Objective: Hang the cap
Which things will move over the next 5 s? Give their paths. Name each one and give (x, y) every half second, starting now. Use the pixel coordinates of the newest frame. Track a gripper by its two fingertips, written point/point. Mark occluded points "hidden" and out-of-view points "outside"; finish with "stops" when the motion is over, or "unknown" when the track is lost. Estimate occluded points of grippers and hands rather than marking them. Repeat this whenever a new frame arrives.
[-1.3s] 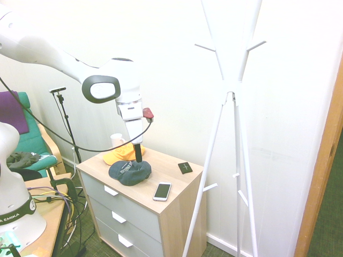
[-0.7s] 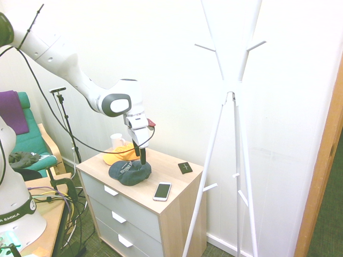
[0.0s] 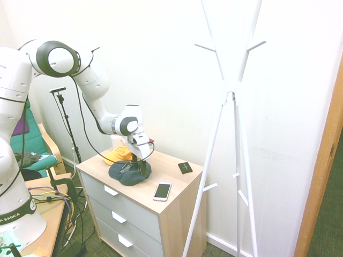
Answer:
dark blue baseball cap: (130, 172) (132, 173) (135, 175) (141, 159) (147, 143) (161, 114) (182, 68) (186, 45) (188, 69) (189, 78) (195, 83)
gripper: (143, 173)/(136, 167) (147, 177)/(141, 171) (148, 177)/(144, 173) (146, 173)/(144, 171) (142, 147)/(141, 147) (156, 101)/(155, 102) (180, 42)/(179, 44) (186, 10)/(186, 13) (187, 42)/(186, 45) (180, 57)/(180, 59) (183, 52)/(180, 62)

